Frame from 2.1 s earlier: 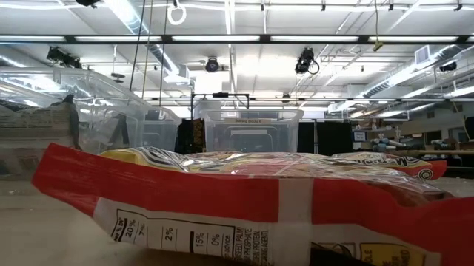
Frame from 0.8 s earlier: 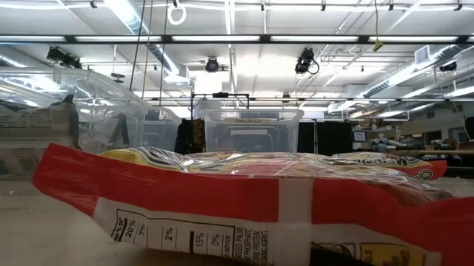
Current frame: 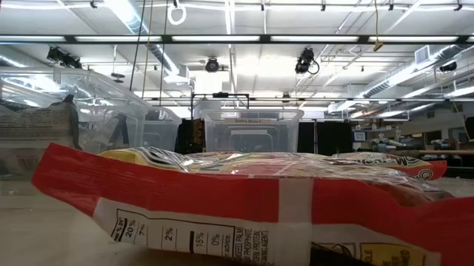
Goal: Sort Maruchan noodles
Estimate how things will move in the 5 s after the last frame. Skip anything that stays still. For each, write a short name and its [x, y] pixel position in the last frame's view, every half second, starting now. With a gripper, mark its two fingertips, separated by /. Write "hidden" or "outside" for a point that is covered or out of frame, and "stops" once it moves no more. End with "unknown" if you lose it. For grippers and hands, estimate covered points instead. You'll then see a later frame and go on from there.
gray snack bag: hidden hidden hidden hidden hidden [84, 65] [47, 117] [49, 129] [59, 132] stops
robot's left gripper: outside outside outside outside [150, 8]/[148, 4] [79, 64]/[75, 58] [37, 112]/[30, 108] [56, 120]/[48, 115] [121, 45]/[121, 26] [209, 104]/[229, 88] [194, 156]/[215, 146]
robot's right gripper: outside outside outside outside outside outside outside outside outside outside/[348, 20] [361, 15]/[352, 40]

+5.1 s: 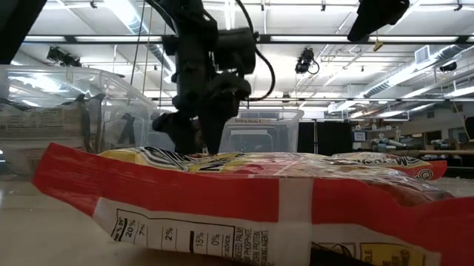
red Maruchan noodle packet: [237, 162] [233, 161] [231, 160] [231, 160] [231, 160] [233, 161] [238, 153] [217, 112] [132, 78] hidden hidden
robot's left gripper: [190, 162]/[212, 152] [194, 172]/[211, 165] [211, 90]/[212, 89] [200, 54]/[204, 49] [214, 141]/[230, 128] [196, 162]/[209, 147] [224, 174]/[231, 166] [203, 90]/[203, 89] [121, 64]/[121, 64] [106, 106]/[106, 107] [91, 127]/[91, 128]
robot's right gripper: [362, 13]/[352, 39] [357, 9]/[348, 35] [334, 11]/[333, 33] [330, 14]/[329, 36] [339, 3]/[338, 30] outside/[348, 26] [342, 5]/[342, 32] [319, 26]/[321, 43] [262, 33]/[267, 41] [260, 48]/[262, 56] [278, 59]/[279, 67]

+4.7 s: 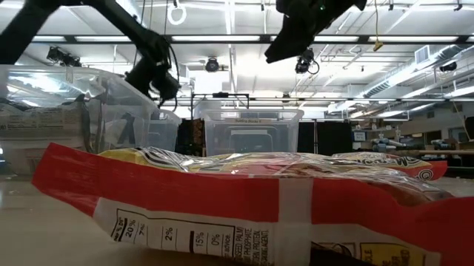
red Maruchan noodle packet: [384, 168] [384, 168] [384, 168] [384, 168] [384, 168] [370, 152] [305, 85] [224, 9] [219, 13] [222, 18] [214, 14]
robot's left gripper: [103, 120]/[103, 121] [90, 127]/[91, 128] [92, 119]/[97, 126] [149, 69]/[158, 69] outside outside outside outside outside/[225, 3] [215, 9]/[229, 16] [203, 10]/[210, 14]
robot's right gripper: [266, 56]/[267, 63] [286, 54]/[287, 61] [298, 42]/[299, 51] [344, 88]/[326, 92] [393, 140]/[360, 133] [372, 181]/[360, 172] [277, 25]/[277, 26] outside [233, 4]/[233, 4] [234, 12]/[234, 12] [235, 1]/[236, 8]

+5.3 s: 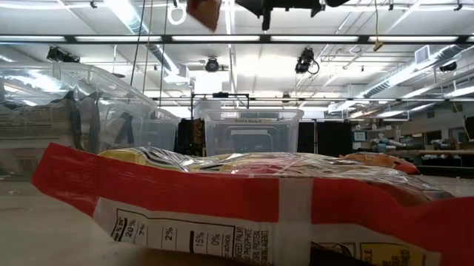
red Maruchan noodle packet: [204, 7] hidden hidden hidden hidden hidden hidden [118, 87] [119, 110] hidden hidden
robot's left gripper: outside outside outside outside outside outside [174, 1]/outside [140, 88]/[144, 88] [127, 112]/[132, 112] [115, 136]/[120, 137] [109, 133]/[120, 135]
robot's right gripper: outside outside outside outside outside outside outside outside outside/[253, 1] outside/[259, 11] outside/[264, 8]

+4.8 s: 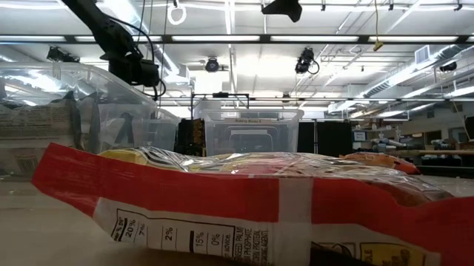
robot's left gripper: [112, 137]/[121, 139] [106, 124]/[116, 127] [140, 117]/[151, 118] [149, 141]/[159, 141] [133, 134]/[146, 134] [120, 137]/[133, 139] [102, 145]/[114, 148] [115, 142]/[118, 143] [112, 152]/[129, 153] [119, 156]/[120, 157] [124, 119]/[125, 119]
robot's right gripper: outside/[263, 10] outside/[264, 8] outside/[265, 11] outside/[269, 17] [270, 1]/[269, 19] [271, 4]/[271, 22] [272, 8]/[273, 25] [273, 11]/[274, 28] [273, 10]/[274, 27] [273, 11]/[274, 27] [278, 15]/[279, 32]

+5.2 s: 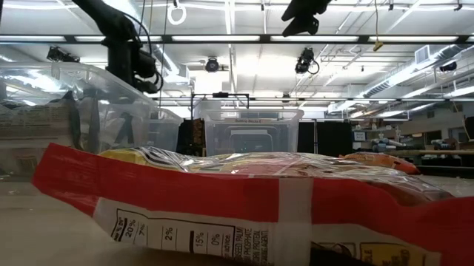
gray snack bag: [56, 132] [56, 132] [56, 132] [56, 132] [56, 132] [56, 132] [56, 132] [56, 132] [47, 130] [41, 129] [41, 129]
clear plastic bin: [136, 136] [136, 136] [136, 136] [136, 136] [136, 136] [136, 136] [136, 136] [136, 136] [129, 135] stops
robot's left gripper: [122, 122]/[122, 122] [122, 132]/[122, 132] [103, 124]/[103, 124] [148, 128]/[148, 128] [116, 125]/[117, 125] [130, 131]/[130, 131] [104, 126]/[105, 126] [90, 130]/[90, 130] [77, 131]/[80, 135] [81, 126]/[87, 134] [142, 131]/[153, 130]

